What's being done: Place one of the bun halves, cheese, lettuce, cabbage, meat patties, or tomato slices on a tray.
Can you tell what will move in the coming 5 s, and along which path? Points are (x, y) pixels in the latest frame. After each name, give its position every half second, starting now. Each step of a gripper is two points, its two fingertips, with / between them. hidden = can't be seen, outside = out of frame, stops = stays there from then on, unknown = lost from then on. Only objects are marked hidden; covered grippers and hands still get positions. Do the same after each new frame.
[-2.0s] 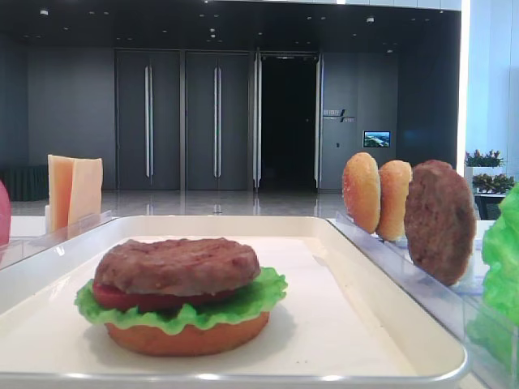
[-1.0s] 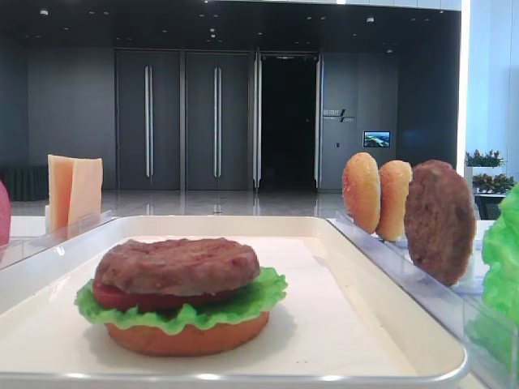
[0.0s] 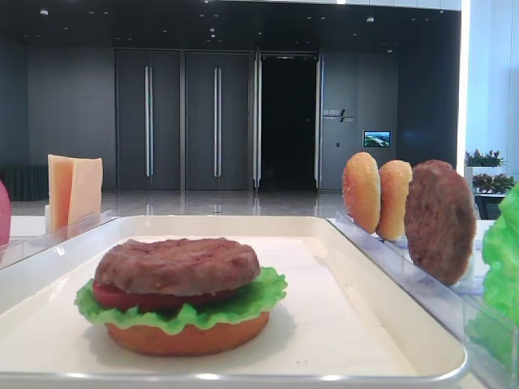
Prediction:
black two-finger gripper: outside outside outside outside outside (0, 125)/(5, 123) (5, 128)/(22, 125) (26, 128)/(67, 124) (47, 129)/(111, 123) (59, 138)/(127, 131) (70, 150)/(136, 140)

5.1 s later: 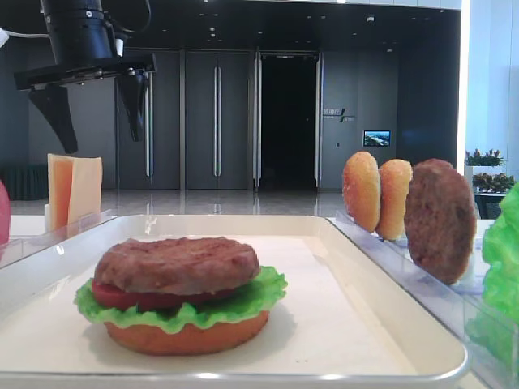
pale orange cheese slice: (85, 194) (85, 194) (86, 195) (88, 195) (95, 190) (161, 123) (216, 64) (214, 53) (212, 46) (203, 100) (194, 154)
black two-finger gripper: (71, 152)/(138, 141) (69, 162)/(136, 152) (72, 169)/(128, 161) (82, 174)/(113, 170) (95, 172)/(103, 172) (151, 102)/(159, 100) (203, 42)/(211, 40) outside outside outside (162, 139)/(174, 130)

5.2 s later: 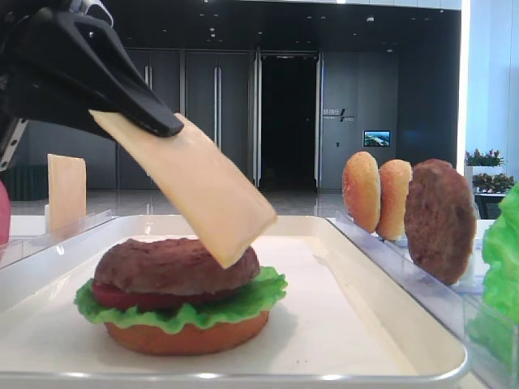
pale orange cheese slice: (190, 180) (178, 198) (169, 211) (162, 213) (157, 228) (160, 243) (162, 246) stops
black two-finger gripper: (162, 139)/(174, 130) (150, 159)/(163, 150) (138, 177)/(151, 168) (134, 186)/(147, 177) (107, 204)/(151, 175) (77, 208)/(144, 148) (79, 157)/(139, 92) outside outside outside outside

